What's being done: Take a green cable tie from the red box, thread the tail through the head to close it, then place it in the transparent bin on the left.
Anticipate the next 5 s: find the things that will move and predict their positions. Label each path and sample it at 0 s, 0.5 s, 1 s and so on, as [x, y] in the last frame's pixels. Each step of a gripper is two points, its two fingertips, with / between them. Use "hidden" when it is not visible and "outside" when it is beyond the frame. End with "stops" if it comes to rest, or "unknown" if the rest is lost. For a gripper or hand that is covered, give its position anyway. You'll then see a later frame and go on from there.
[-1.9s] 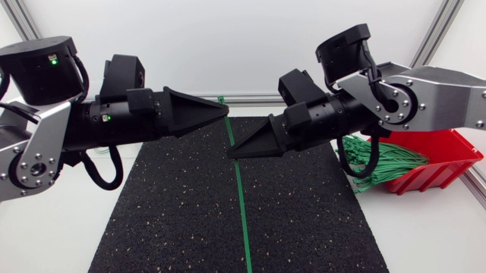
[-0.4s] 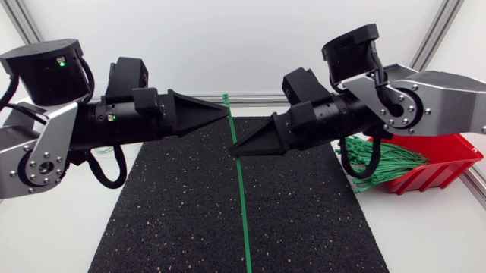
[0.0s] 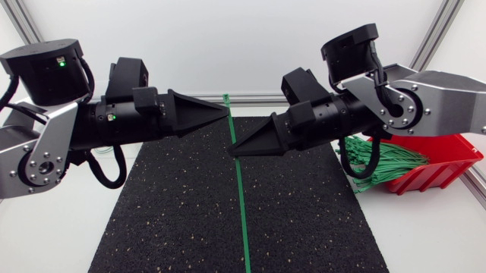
green cable tie: [241, 193] [240, 193] [240, 193] [232, 194] [226, 195] [206, 194] [198, 191] [196, 188] [195, 184] [194, 185] [195, 177]
robot's left gripper: [230, 113]/[230, 113] [230, 113]/[231, 111] [230, 113]/[231, 111] [231, 114]/[232, 114] [232, 115]/[232, 115] [212, 115]/[212, 115] [209, 115]/[209, 115] [209, 113]/[209, 112] [206, 107]/[206, 107] [205, 117]/[205, 117] [205, 119]/[205, 119]
robot's right gripper: [225, 153]/[225, 153] [223, 154]/[223, 154] [223, 153]/[223, 153] [218, 157]/[218, 157] [217, 156]/[218, 157] [259, 139]/[264, 139] [265, 170]/[272, 154] [273, 202]/[278, 165] [258, 189]/[255, 149] [234, 186]/[216, 154] [209, 194]/[187, 166]

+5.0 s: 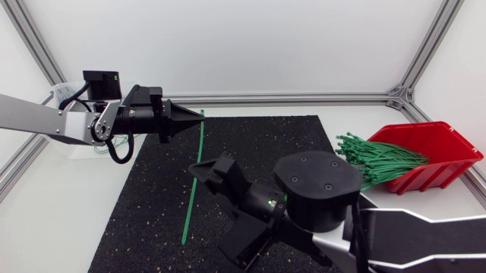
green cable tie: [195, 177] [196, 175] [197, 176] [197, 177] [199, 178] [199, 180] [201, 165] [201, 157] [199, 166] [203, 166] [208, 162]
robot's left gripper: [205, 119]/[205, 119] [206, 119]/[206, 119] [206, 119]/[206, 119] [206, 119]/[206, 119] [209, 120]/[209, 120] [210, 121]/[210, 121] [207, 118]/[207, 118] [207, 107]/[207, 107] [208, 104]/[208, 103] [210, 110]/[210, 109] [215, 119]/[215, 119]
robot's right gripper: [209, 194]/[187, 166] [197, 203]/[182, 185] [198, 229]/[188, 217] [194, 217]/[189, 212] [192, 215]/[189, 212] [191, 213]/[190, 213] [191, 194]/[191, 194] [194, 193]/[194, 193] [186, 222]/[186, 222] [193, 199]/[193, 199] [198, 183]/[198, 183]

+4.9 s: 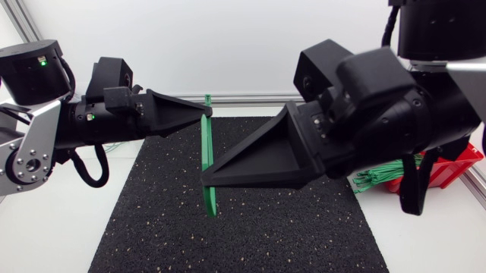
robot's left gripper: [213, 114]/[213, 114] [219, 127]/[219, 127] [217, 131]/[217, 131] [216, 122]/[216, 122] [214, 118]/[214, 118] [216, 116]/[216, 116] [215, 115]/[215, 115] [215, 115]/[215, 115] [213, 114]/[213, 114] [210, 115]/[210, 115] [214, 118]/[214, 118]
robot's right gripper: [197, 181]/[197, 181] [204, 196]/[204, 196] [189, 149]/[189, 149] [185, 121]/[185, 121] [185, 126]/[185, 126] [183, 128]/[183, 128] [184, 123]/[184, 123] stops

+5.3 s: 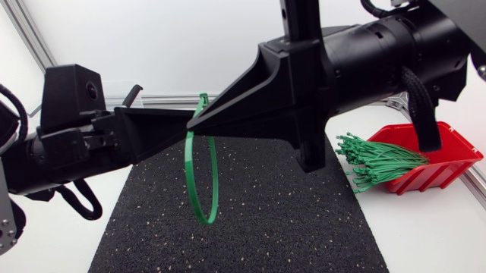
green cable tie: [202, 159] [201, 160] [200, 160] [199, 161] [200, 163] [203, 165] [209, 168] [211, 167] [212, 165] stops
robot's left gripper: [214, 118]/[214, 118] [213, 117]/[213, 117] [211, 115]/[211, 115] [211, 119]/[211, 119] [210, 122]/[210, 122] [212, 123]/[212, 123] [220, 130]/[220, 130] [218, 131]/[218, 131] [217, 127]/[217, 127] [220, 128]/[220, 128] [214, 122]/[214, 122]
robot's right gripper: [183, 128]/[183, 128] [184, 124]/[184, 124] [185, 128]/[185, 128] [183, 123]/[183, 123] [189, 116]/[189, 116] [189, 117]/[189, 117] [199, 111]/[199, 111] [207, 106]/[207, 106] [201, 112]/[201, 112] [199, 107]/[206, 124] [226, 90]/[230, 107]

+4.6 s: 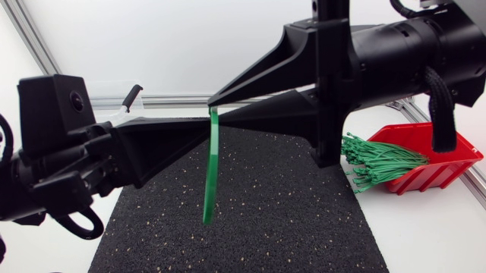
green cable tie: [213, 162] [212, 164] [214, 165] [217, 167] [213, 167] [213, 167] [214, 162] [216, 155] [218, 149] [220, 153] [212, 156]
robot's right gripper: [202, 102]/[209, 121] [227, 87]/[231, 103] [212, 101]/[218, 120] [210, 94]/[216, 114] [213, 89]/[219, 109] [206, 94]/[212, 114] [204, 95]/[208, 106] [204, 99]/[205, 100] [200, 111]/[200, 111] [202, 103]/[203, 107] [218, 77]/[230, 119]

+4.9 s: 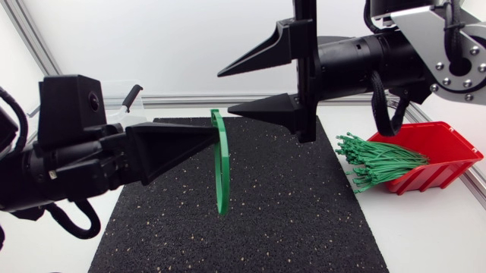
green cable tie: [221, 160] [178, 138] [134, 115] [76, 74] [74, 87] [88, 118] [99, 143] stops
robot's left gripper: [222, 135]/[222, 135] [211, 130]/[211, 130] [125, 105]/[125, 105] [58, 56]/[58, 56] [65, 73]/[65, 73] [69, 86]/[81, 86] [62, 90]/[93, 87] [51, 80]/[88, 77] [42, 111]/[84, 109] [56, 141]/[98, 142] [55, 159]/[99, 161]
robot's right gripper: [213, 73]/[223, 111] [239, 124]/[264, 152] [291, 128]/[327, 133] [323, 124]/[364, 123] [327, 134]/[369, 131] [328, 138]/[370, 135] [330, 137]/[372, 134] [376, 109]/[424, 108] [413, 121]/[466, 121] [405, 144]/[455, 145] [385, 162]/[430, 161]

